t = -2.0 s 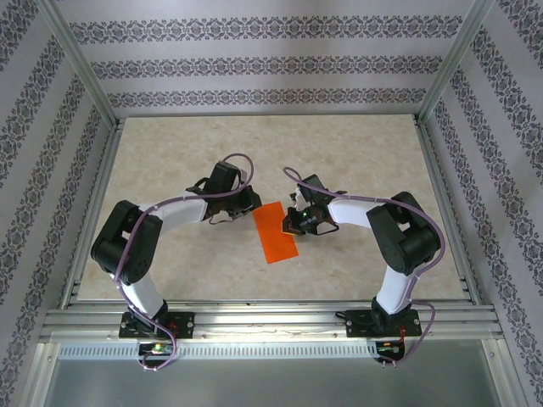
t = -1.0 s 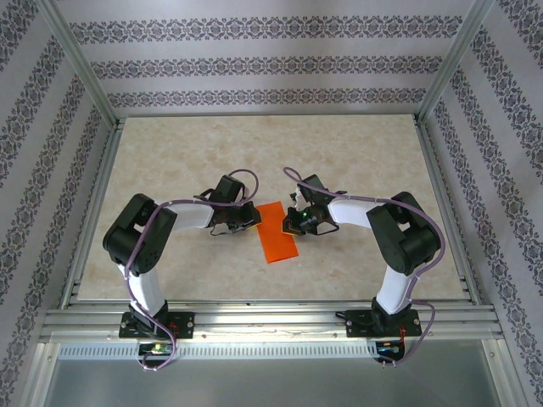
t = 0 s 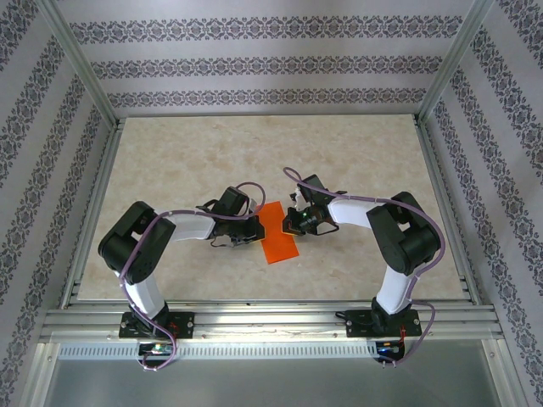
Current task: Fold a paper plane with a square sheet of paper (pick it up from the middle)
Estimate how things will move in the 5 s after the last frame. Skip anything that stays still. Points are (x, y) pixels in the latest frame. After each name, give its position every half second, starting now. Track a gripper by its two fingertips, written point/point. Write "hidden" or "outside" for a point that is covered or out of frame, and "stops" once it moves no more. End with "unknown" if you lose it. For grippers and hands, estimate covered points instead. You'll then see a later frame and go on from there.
robot's left gripper: (263, 237)/(265, 237) (276, 244)/(277, 244) (276, 262)/(277, 262) (276, 259)/(278, 259) (274, 261)/(275, 261) (272, 232)/(273, 232) (268, 212)/(270, 211) (265, 215)/(267, 214) (265, 216)/(267, 216) (268, 216)/(270, 215) (276, 209)/(279, 208)
robot's right gripper: (284, 231)/(284, 231) (285, 232)/(285, 232) (285, 232)/(285, 232) (285, 232)/(285, 233) (285, 233)/(285, 233) (290, 231)/(290, 231) (307, 227)/(310, 229) (296, 240)/(301, 243) (297, 248)/(304, 252) (289, 239)/(295, 244) (289, 235)/(294, 241)

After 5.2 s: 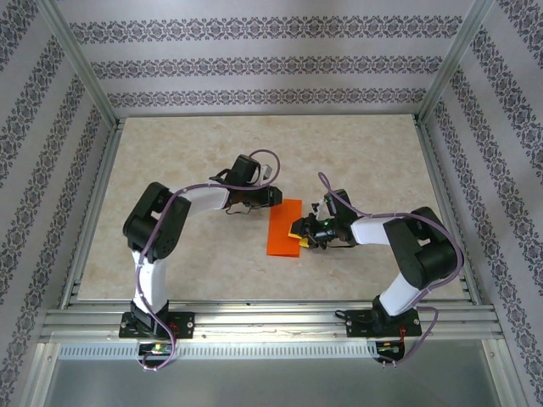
robot's left gripper: (274, 202)/(281, 201) (271, 212)/(282, 216) (288, 249)/(296, 267) (291, 241)/(298, 258) (291, 241)/(295, 251) (293, 245)/(293, 246) (295, 236)/(296, 237) (292, 237)/(292, 237) (292, 236)/(293, 236) (292, 237)/(292, 237) (288, 233)/(288, 233)
robot's right gripper: (289, 234)/(293, 239) (290, 228)/(293, 233) (290, 228)/(293, 232) (289, 228)/(293, 231) (289, 227)/(293, 231) (290, 226)/(293, 231) (314, 218)/(319, 223) (306, 238)/(306, 238) (297, 244)/(297, 244) (304, 247)/(304, 247) (304, 245)/(305, 245)

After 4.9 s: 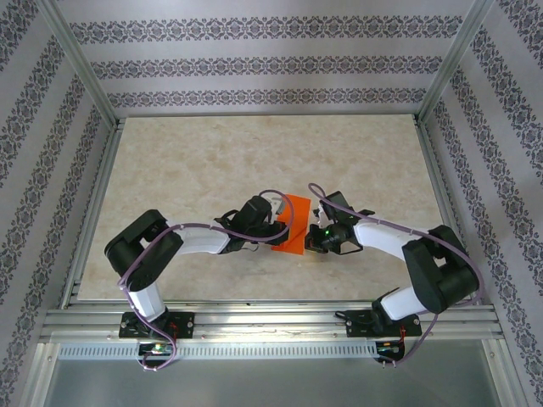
orange folded paper: (291, 224) (285, 222) (280, 221) (278, 223) (280, 225) stops
robot's left gripper: (288, 232)/(288, 232) (288, 233)/(288, 233) (287, 232)/(288, 232) (283, 229)/(284, 229) (273, 228)/(274, 228) (272, 232)/(272, 232) (272, 232)/(273, 232) (272, 230)/(272, 230) stops
robot's right gripper: (306, 247)/(306, 247) (298, 240)/(298, 240) (290, 238)/(290, 238) (293, 241)/(293, 242) (294, 242)/(294, 242) (294, 242)/(294, 242) (289, 244)/(289, 244) stops

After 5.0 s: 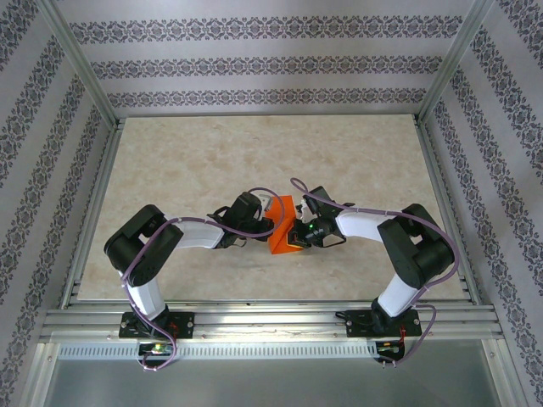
robot's right gripper: (289, 243)/(289, 243) (289, 243)/(289, 243) (289, 243)/(290, 243) (289, 243)/(290, 243) (294, 232)/(294, 232) (284, 226)/(284, 226) (282, 225)/(282, 225) (283, 229)/(283, 229) (290, 222)/(290, 222) (294, 220)/(294, 220) (297, 221)/(297, 221)

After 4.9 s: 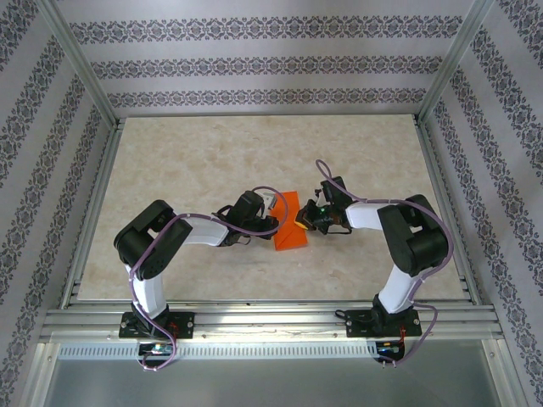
robot's left gripper: (276, 226)/(277, 226) (276, 226)/(277, 226) (276, 226)/(277, 226) (277, 226)/(277, 226) (270, 222)/(275, 223) (292, 228)/(292, 228) (292, 236)/(293, 236) (288, 239)/(289, 239) (285, 241)/(286, 241) (278, 247)/(278, 247) (274, 246)/(275, 246)
robot's right gripper: (296, 221)/(296, 221) (301, 218)/(301, 218) (303, 211)/(303, 211) (291, 224)/(291, 224) stops

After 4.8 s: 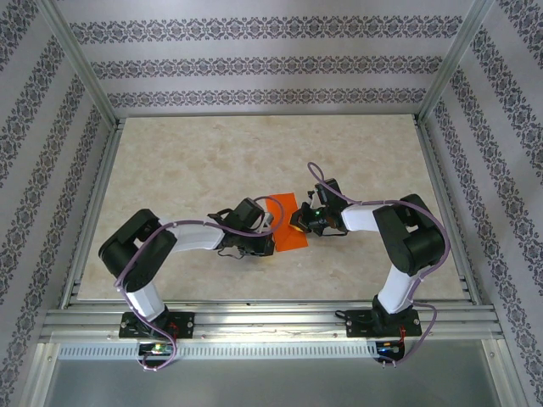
robot's left gripper: (272, 252)/(273, 252) (289, 234)/(289, 234) (281, 249)/(281, 249) (276, 251)/(276, 251) (286, 236)/(287, 236) stops

